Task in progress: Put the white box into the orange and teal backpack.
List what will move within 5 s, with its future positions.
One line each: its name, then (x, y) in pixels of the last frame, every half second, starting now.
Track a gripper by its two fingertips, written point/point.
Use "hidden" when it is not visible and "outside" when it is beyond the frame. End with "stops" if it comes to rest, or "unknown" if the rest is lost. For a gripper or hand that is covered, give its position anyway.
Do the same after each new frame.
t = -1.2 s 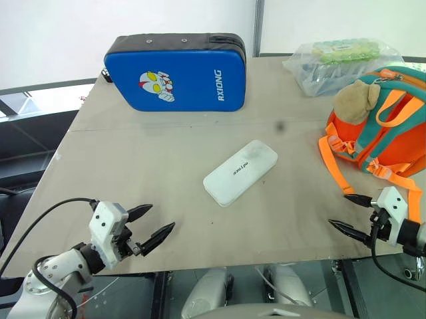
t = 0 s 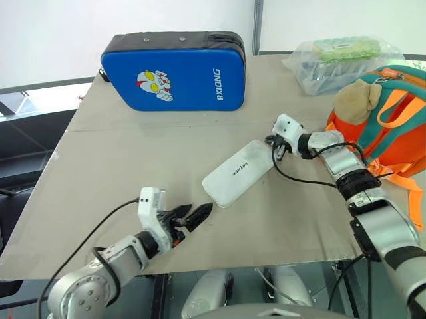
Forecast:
white box: (240, 173) (229, 185) (229, 185) (229, 176) (227, 164) (215, 150) (178, 129) (162, 118) (199, 121) hidden hidden
orange and teal backpack: (385, 124) (385, 124) (385, 124) (385, 124) (385, 121) (376, 113) (327, 109) (280, 117) (291, 125) (297, 130) (289, 129)
beige plush zipper charm: (355, 102) (353, 102) (354, 102) (354, 102) (353, 96) (338, 82) (282, 87) (243, 119) (256, 132) (260, 136) (249, 135)
left gripper: (192, 205)/(213, 203) (211, 196)/(220, 188) (215, 193)/(224, 185) (216, 186)/(224, 179) (215, 175)/(223, 168) (207, 164)/(214, 156) (177, 145)/(181, 137) (161, 135)/(165, 129) (189, 133)/(196, 133) (261, 129)/(268, 135) (248, 126)/(254, 141)
right gripper: (265, 139)/(267, 143) (261, 164)/(262, 168) (279, 155)/(276, 162) (337, 156)/(320, 166) (388, 147)/(362, 156) (344, 96)/(333, 99) (292, 96)/(286, 96) (270, 131)/(265, 133) (282, 146)/(277, 149) (284, 150)/(280, 153) (281, 144)/(277, 147)

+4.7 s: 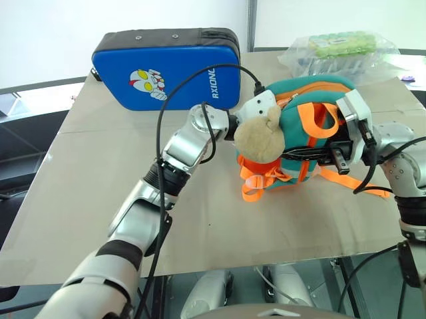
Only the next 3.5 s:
orange and teal backpack: (298, 132) (283, 127) (282, 125) (272, 116) (274, 108) (285, 106) (296, 113) (292, 106)
beige plush zipper charm: (260, 137) (242, 134) (266, 130) (223, 72) (216, 169) (221, 149) (230, 151) (229, 146)
left gripper: (298, 128)/(303, 134) (215, 125)/(222, 146) (261, 132)/(270, 148) (214, 90)/(220, 88) (209, 179)/(214, 176) (212, 154)/(224, 157) (193, 160)/(212, 171) (184, 172)/(205, 186)
right gripper: (283, 152)/(279, 156) (280, 139)/(276, 142) (278, 139)/(275, 142) (281, 108)/(278, 110) (300, 90)/(296, 92) (296, 111)/(292, 112) (324, 127)/(313, 148) (345, 156)/(329, 180)

